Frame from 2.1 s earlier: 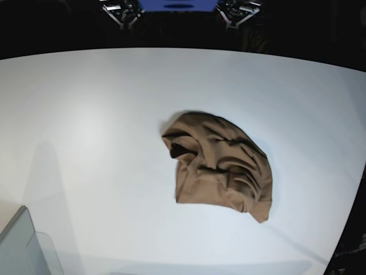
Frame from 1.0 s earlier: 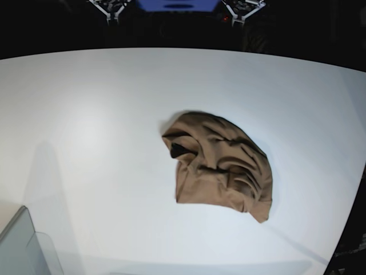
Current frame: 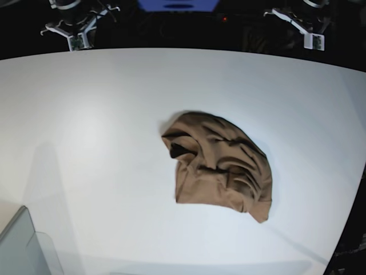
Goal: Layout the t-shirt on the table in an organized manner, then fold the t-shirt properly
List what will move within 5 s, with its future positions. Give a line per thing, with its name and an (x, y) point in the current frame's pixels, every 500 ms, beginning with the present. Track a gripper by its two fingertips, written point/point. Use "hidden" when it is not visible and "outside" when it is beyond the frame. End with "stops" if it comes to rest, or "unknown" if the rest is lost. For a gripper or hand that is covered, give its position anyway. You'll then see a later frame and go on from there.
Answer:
brown t-shirt: (220, 163) (220, 163) (220, 163) (214, 168) (189, 168) (163, 159) (166, 160) (179, 164) (190, 158) (197, 154) (202, 240)
robot's left gripper: (286, 43)/(286, 43) (298, 66)/(293, 66) (309, 72)/(281, 73) (311, 78)/(282, 78) (316, 113)/(287, 115) (272, 160)/(246, 164) (245, 153)/(231, 154) (293, 189)/(291, 189) (305, 128)/(304, 129) (315, 146)/(314, 147) outside
robot's right gripper: (91, 44)/(90, 44) (163, 97)/(142, 104) (182, 134)/(162, 142) (168, 143)/(165, 144) (80, 163)/(79, 162) (85, 134)/(84, 133) (83, 132)/(82, 131) (60, 150)/(59, 149) (61, 141)/(60, 141) (72, 161)/(71, 160) outside

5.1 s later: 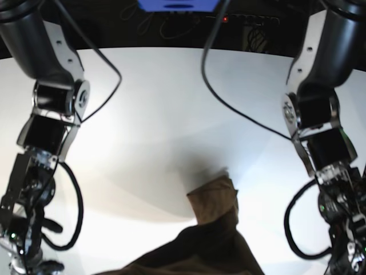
brown t-shirt: (203, 258) (201, 218) (192, 184) (179, 169) (176, 167) (176, 167) (176, 167) (184, 166) (194, 164) (202, 163) (203, 163)
robot's left gripper: outside outside (274, 119)/(273, 120) (253, 95)/(244, 100) (293, 161)/(280, 174) (290, 220)/(268, 231) (255, 209)/(231, 212) (262, 187)/(238, 187) (300, 162)/(279, 168) (272, 125)/(252, 131) (310, 125)/(292, 135)
robot's right gripper: outside (51, 257)/(50, 257) (77, 178)/(76, 178) (60, 189)/(51, 185) (64, 164)/(46, 157) (123, 120)/(103, 118) (183, 95)/(163, 100) (208, 92)/(188, 99) (151, 125)/(133, 129) (140, 129)/(121, 133) (153, 101)/(133, 105)

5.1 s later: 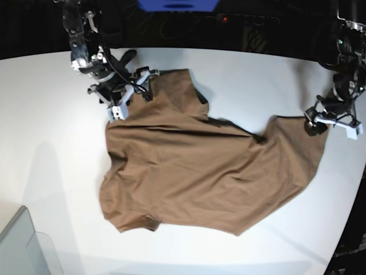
brown t-shirt: (203, 163) (203, 163) (203, 163) (203, 163) (203, 163) (203, 164) (200, 162) (196, 176) (191, 201) (185, 229) (183, 234)
robot's left gripper: (324, 119)/(306, 131) (336, 116)/(318, 127) (335, 121)/(318, 130) (314, 128)/(313, 129) (313, 128)/(312, 128) (313, 128)/(312, 128) (303, 120)/(302, 121) (331, 163)/(330, 164) (299, 273)/(298, 273) outside (294, 238)/(293, 238)
robot's right gripper: (150, 97)/(131, 101) (145, 103)/(126, 107) (145, 102)/(126, 106) (149, 111)/(129, 116) (179, 73)/(159, 79) (181, 82)/(162, 87) (184, 75)/(182, 76) (130, 111)/(128, 112) (91, 243)/(89, 243) outside (92, 208)/(90, 208)

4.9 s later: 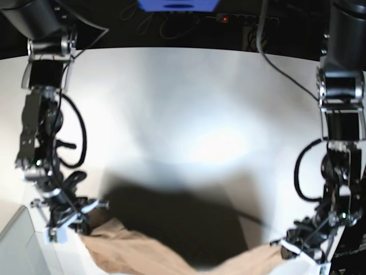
brown t-shirt: (180, 252) (193, 187) (196, 160) (196, 154) (198, 150) (199, 148) (198, 148) (198, 148) (198, 148) (198, 145) (202, 149)
robot's left gripper: (286, 265)/(285, 265) (312, 148)/(311, 149) (314, 116)/(313, 116) (324, 104)/(323, 104) (332, 104)/(331, 105) (329, 104)/(329, 104) (328, 109)/(327, 109) (327, 109)/(327, 109) (327, 104)/(326, 105) (330, 111)/(330, 112) (344, 112)/(344, 113)
robot's right gripper: (82, 235)/(80, 235) (110, 136)/(109, 136) (127, 88)/(125, 88) (136, 76)/(122, 80) (126, 93)/(112, 96) (97, 111)/(84, 110) (82, 111)/(68, 109) (120, 75)/(106, 74) (123, 71)/(115, 71) (112, 76)/(110, 76) (116, 93)/(115, 93)

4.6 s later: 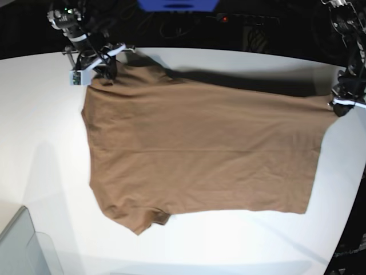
brown t-shirt: (198, 144) (203, 150) (201, 157) (200, 164) stops
robot's left gripper: (338, 114)/(338, 114) (344, 114)/(343, 115) (329, 135)/(328, 136) (330, 158)/(329, 158) (324, 156)/(323, 157) (327, 155)/(320, 160) (334, 144)/(318, 154) (336, 133)/(318, 142) (328, 127)/(311, 136) (332, 146)/(315, 155) (332, 134)/(316, 143)
robot's right gripper: (114, 75)/(112, 75) (116, 100)/(115, 100) (118, 133)/(117, 133) (119, 148)/(117, 147) (121, 158)/(120, 158) (122, 154)/(116, 153) (118, 152)/(101, 151) (118, 134)/(101, 133) (117, 134)/(100, 133) (117, 134)/(100, 133) (117, 130)/(100, 129)

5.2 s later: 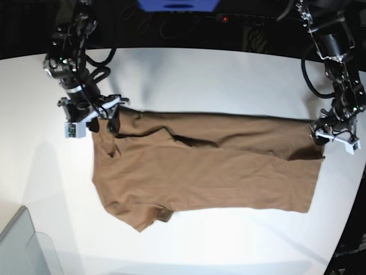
brown t-shirt: (200, 164) (201, 164) (201, 163) (200, 154) (199, 118) (197, 115) (196, 112) stops
robot's left gripper: (331, 130)/(315, 140) (322, 133)/(321, 134) (322, 131)/(321, 132) (323, 120)/(322, 121) (325, 79)/(324, 80) (325, 79)/(324, 79) (325, 79)/(324, 80) (325, 79)/(323, 80) (328, 78)/(320, 82) (330, 82)/(321, 87) (333, 91)/(323, 95)
robot's right gripper: (117, 130)/(100, 129) (108, 121)/(91, 120) (106, 117)/(94, 116) (94, 103)/(93, 103) (88, 70)/(87, 70) (81, 66)/(79, 66) (81, 76)/(63, 76) (112, 72)/(93, 76) (116, 76)/(98, 78) (110, 78)/(108, 78) (107, 92)/(106, 92)

